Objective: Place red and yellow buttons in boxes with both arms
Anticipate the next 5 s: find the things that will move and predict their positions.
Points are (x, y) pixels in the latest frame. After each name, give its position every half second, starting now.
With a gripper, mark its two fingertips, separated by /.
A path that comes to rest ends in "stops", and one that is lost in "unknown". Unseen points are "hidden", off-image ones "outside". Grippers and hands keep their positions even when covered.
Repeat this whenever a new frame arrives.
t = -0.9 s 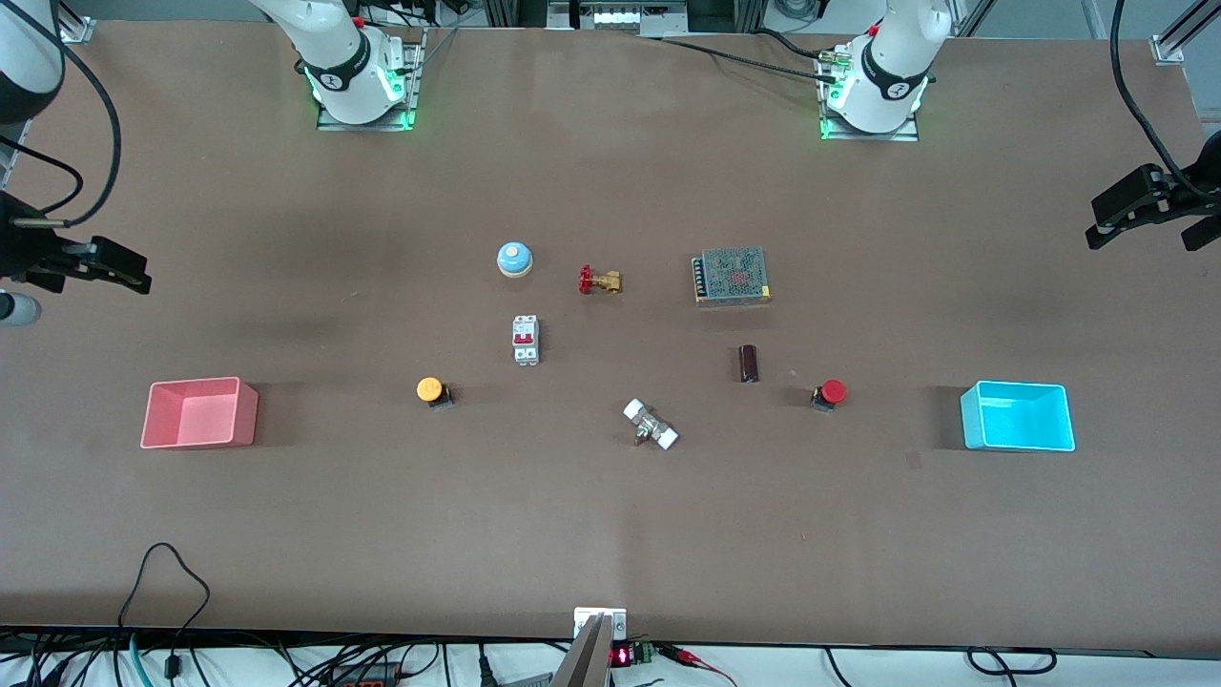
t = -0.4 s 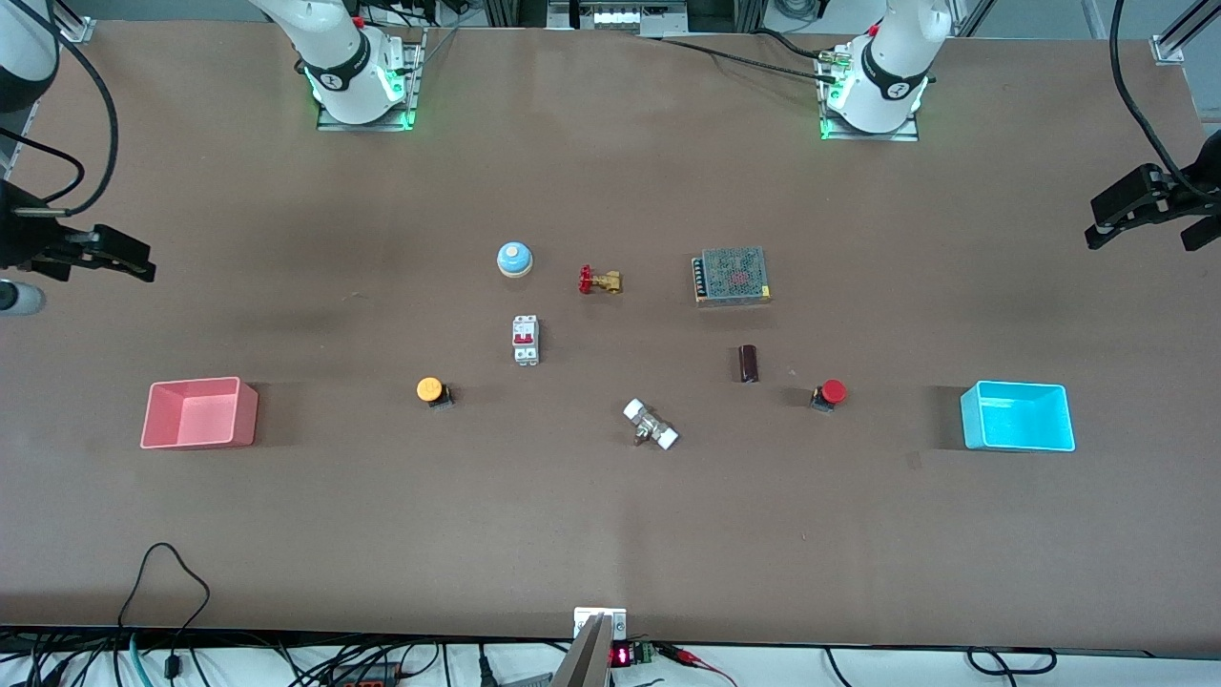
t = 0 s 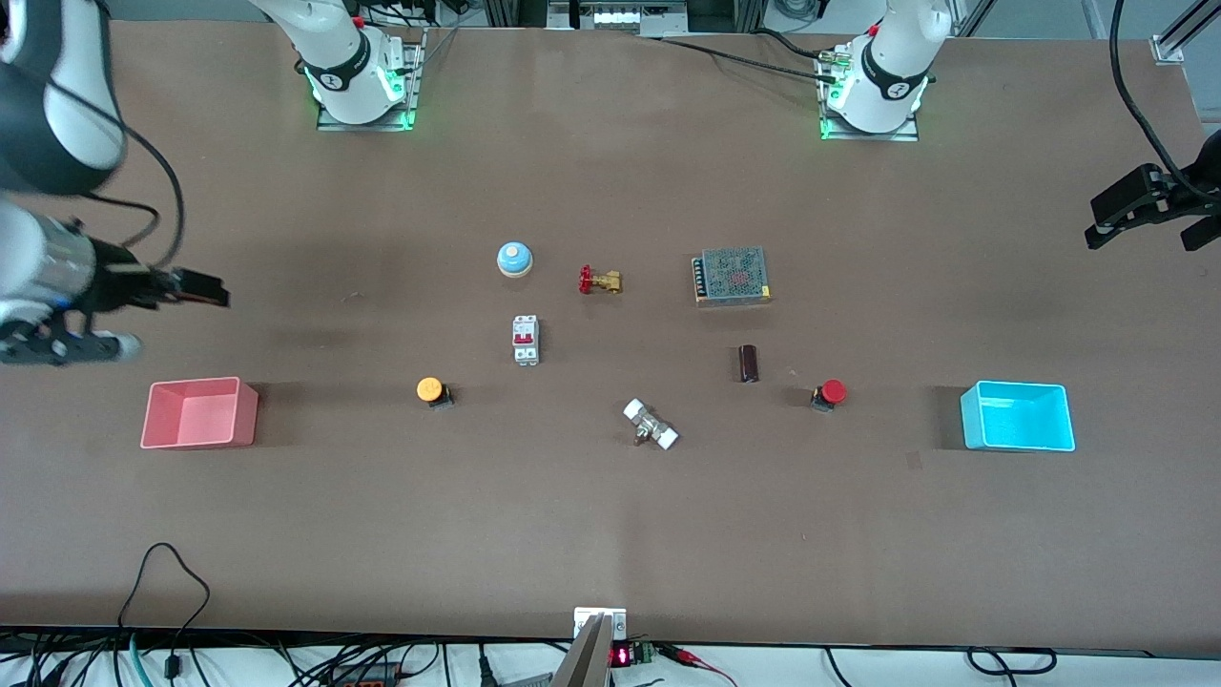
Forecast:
yellow push button: (435, 393) (435, 393) (435, 393) (435, 393) (435, 393) (435, 393) (435, 393) (435, 393) (434, 394) (397, 396) (277, 400)
red push button: (828, 395) (828, 395) (828, 395) (828, 395) (828, 395) (828, 395) (828, 395) (828, 395) (834, 398) (865, 409) (937, 415)
robot's left gripper: (1090, 241)/(1179, 244) (1087, 242)/(1176, 244) (1050, 273)/(1132, 276) (914, 346)/(981, 350) (855, 390)/(913, 392) (816, 408)/(867, 409) (795, 390)/(842, 391) (810, 387)/(838, 387) (813, 387)/(835, 387) (849, 400)/(872, 400) (927, 410)/(951, 411)
robot's right gripper: (160, 304)/(225, 302) (271, 347)/(332, 341) (341, 371)/(398, 360) (369, 379)/(425, 366) (388, 388)/(441, 374) (405, 394)/(456, 379) (406, 400)/(450, 385) (413, 398)/(446, 388) (419, 398)/(442, 390) (393, 411)/(416, 406) (234, 389)/(259, 391)

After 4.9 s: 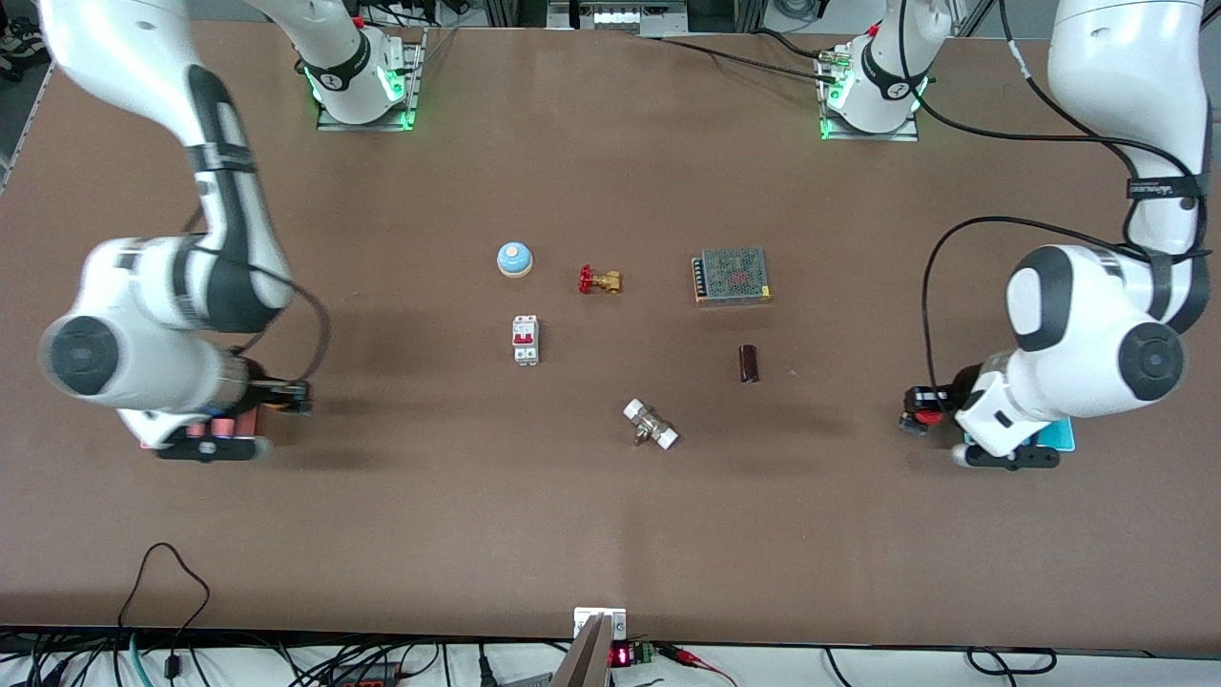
yellow push button: (290, 401) (244, 399) (197, 397) (195, 406) stops
red push button: (921, 416) (978, 413) (1035, 410) (1027, 412) (1018, 414) stops
robot's left gripper: (904, 406)/(928, 407) (992, 410)/(1017, 414) (1026, 400)/(1049, 405) (1011, 398)/(1033, 403) (1006, 403)/(1033, 409) (1026, 428)/(1073, 435) (1021, 430)/(1084, 432) (1043, 372)/(1118, 369) (1075, 310)/(1159, 309) (1080, 265)/(1168, 267) (1073, 255)/(1159, 258)
robot's right gripper: (280, 399)/(305, 399) (165, 380)/(189, 382) (182, 393)/(205, 394) (179, 407)/(202, 407) (181, 412)/(204, 411) (173, 413)/(212, 410) (152, 409)/(206, 405) (120, 388)/(181, 381) (146, 365)/(214, 356) (105, 318)/(176, 312) (68, 274)/(141, 275)

